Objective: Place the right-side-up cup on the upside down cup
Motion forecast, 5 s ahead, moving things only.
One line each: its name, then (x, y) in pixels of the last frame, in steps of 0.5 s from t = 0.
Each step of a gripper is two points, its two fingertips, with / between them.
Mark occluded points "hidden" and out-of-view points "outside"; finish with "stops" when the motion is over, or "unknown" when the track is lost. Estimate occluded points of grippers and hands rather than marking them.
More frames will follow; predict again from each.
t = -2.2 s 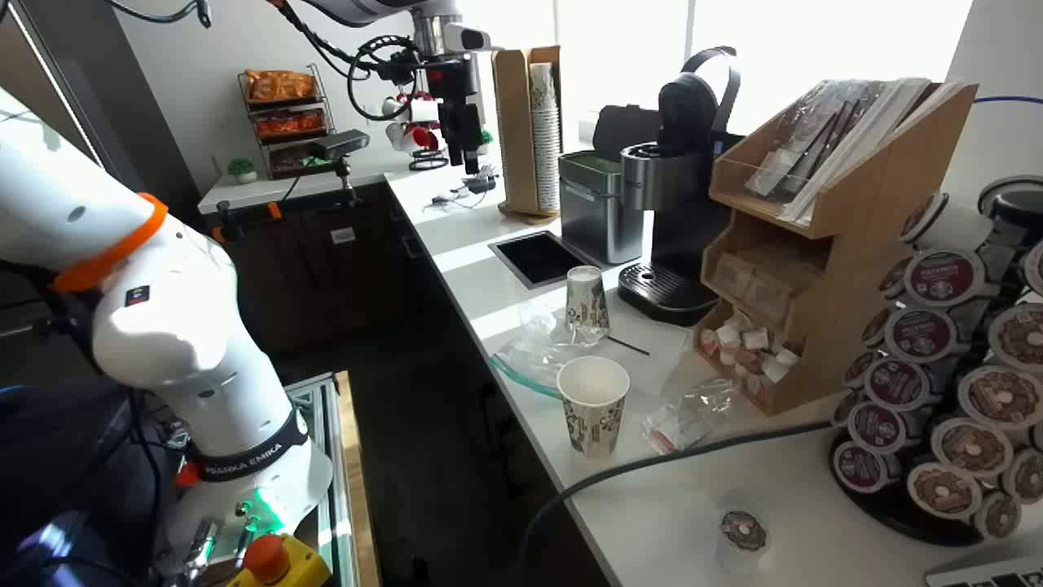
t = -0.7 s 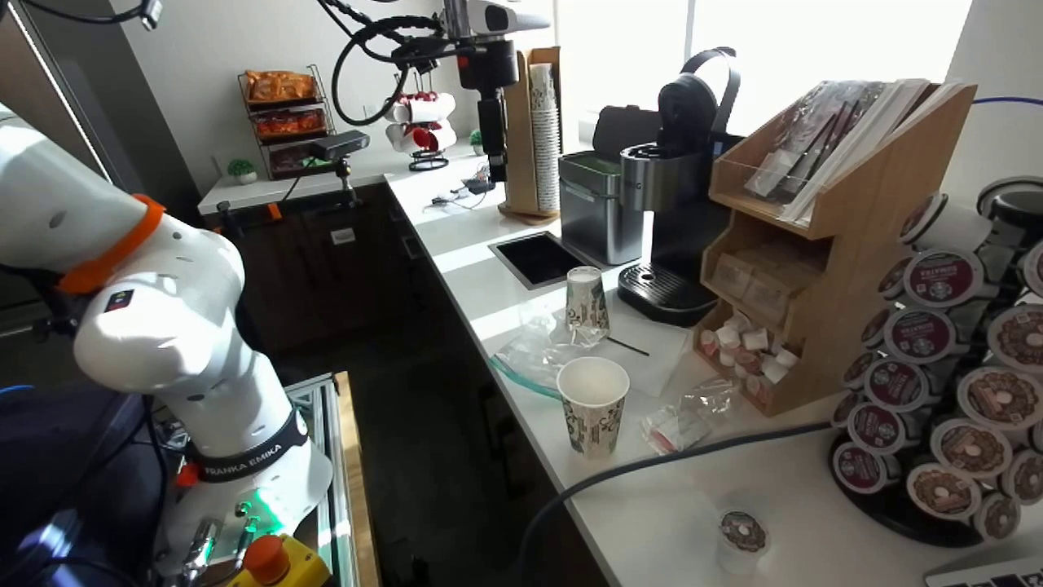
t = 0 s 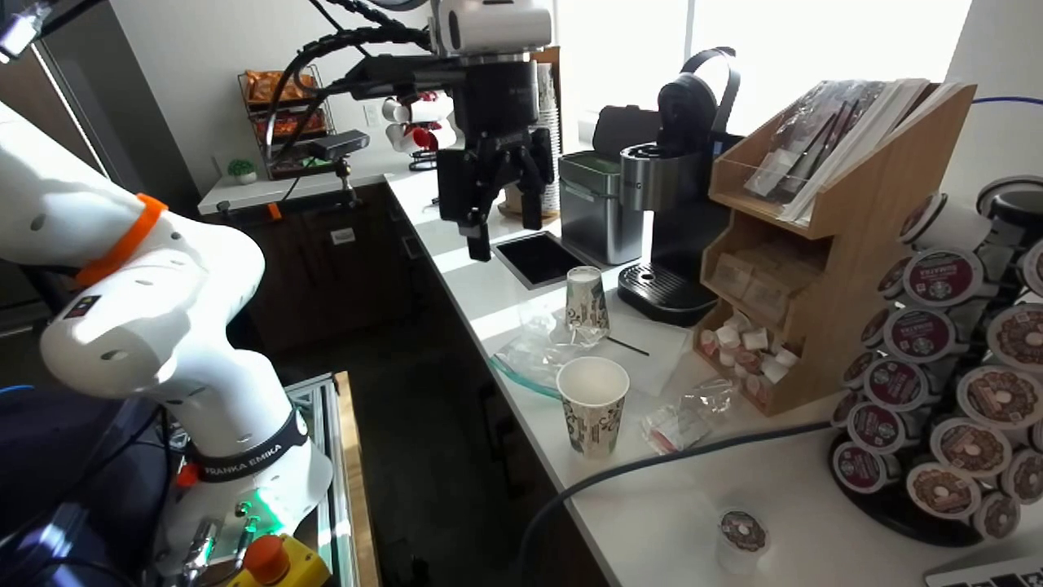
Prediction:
patterned paper cup: (593, 406) (593, 406) (593, 406) (593, 406) (593, 406) (593, 406) (593, 406) (594, 406) (595, 406) (601, 385) (603, 334)
gripper: (483, 261)/(531, 233) (474, 273)/(529, 244) (490, 295)/(533, 263) (525, 327)/(542, 289) (539, 359)/(547, 318) (541, 368)/(547, 326) (572, 378)/(567, 334) (585, 387)/(576, 346) (592, 372)/(588, 356) (597, 358)/(596, 356) (595, 300)/(594, 299)

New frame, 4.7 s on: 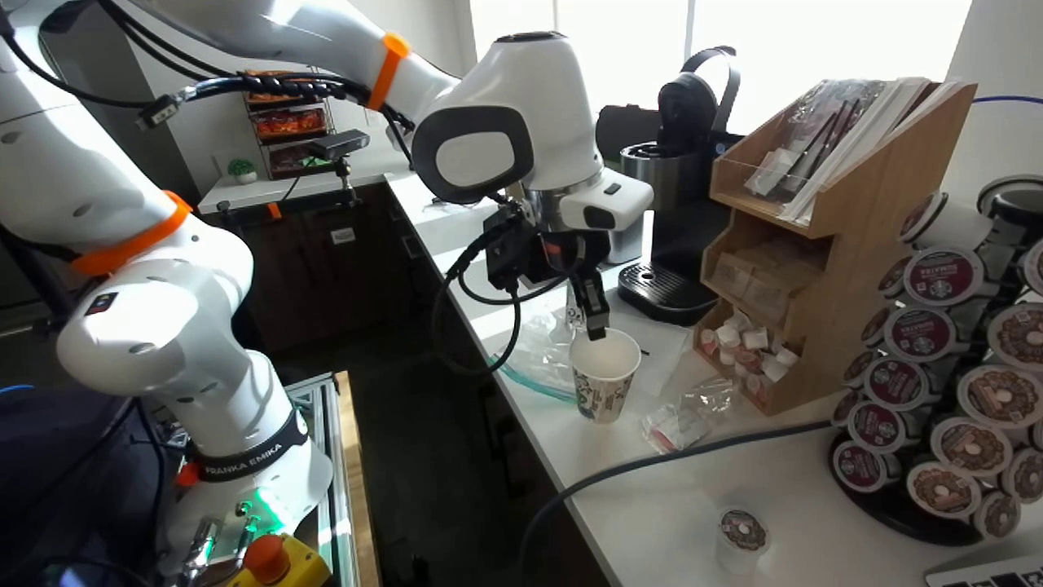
patterned paper cup: (605, 373) (601, 302) (596, 256) (591, 241) (586, 235) stops
gripper: (597, 340)/(597, 338) (592, 268)/(591, 267) (582, 229)/(581, 228) (576, 213)/(575, 213) (569, 211)/(567, 211) stops

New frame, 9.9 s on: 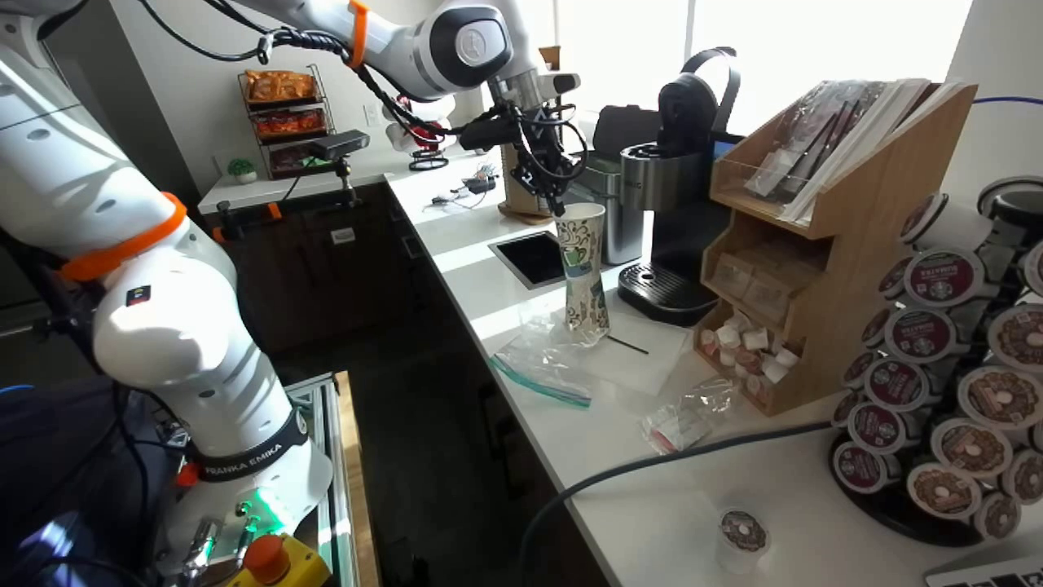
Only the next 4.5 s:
gripper: (561, 216)/(560, 216) (562, 215)/(560, 215) (562, 215)/(561, 215) (562, 215)/(560, 215) (563, 213)/(561, 213) (564, 213)/(563, 213) (564, 215)/(563, 215) (573, 214)/(554, 214) (584, 204)/(543, 206) (586, 193)/(546, 195)

